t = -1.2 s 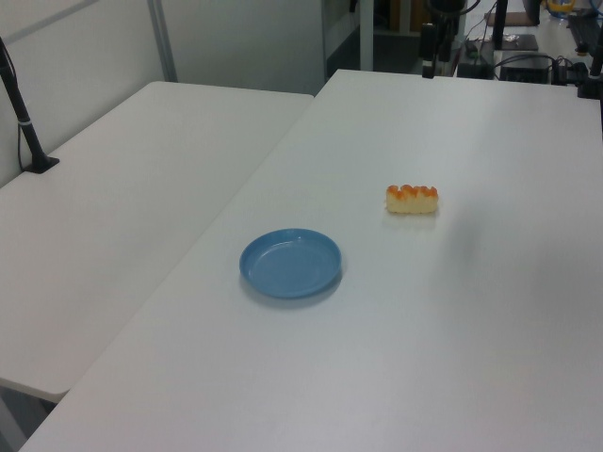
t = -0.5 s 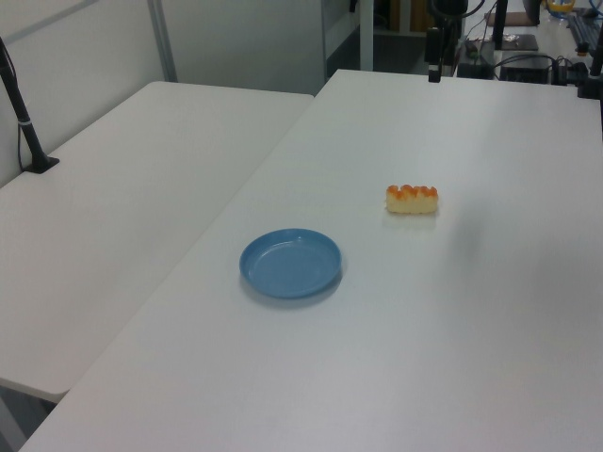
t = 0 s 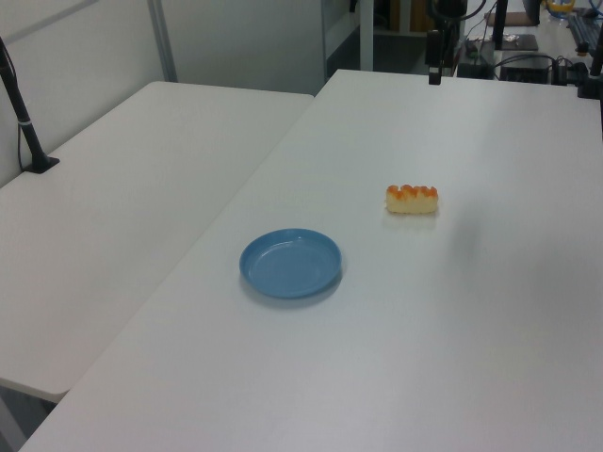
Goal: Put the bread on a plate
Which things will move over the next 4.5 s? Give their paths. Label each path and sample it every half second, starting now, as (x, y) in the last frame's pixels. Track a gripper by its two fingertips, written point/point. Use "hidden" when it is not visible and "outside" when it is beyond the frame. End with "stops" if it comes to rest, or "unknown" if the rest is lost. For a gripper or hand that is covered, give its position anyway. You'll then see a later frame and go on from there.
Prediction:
bread roll with orange top: (412, 200) (412, 200) (412, 200) (412, 200) (404, 194) (390, 187) (334, 191) (299, 223) (289, 247) (288, 249)
gripper: (446, 68)/(434, 84) (430, 95)/(421, 113) (420, 140)/(414, 161) (416, 171)/(413, 193) (417, 189)/(417, 205) (396, 183)/(394, 193) (339, 190)/(332, 201) (309, 221)/(300, 234) (308, 222)/(288, 243) (377, 129)/(358, 149)

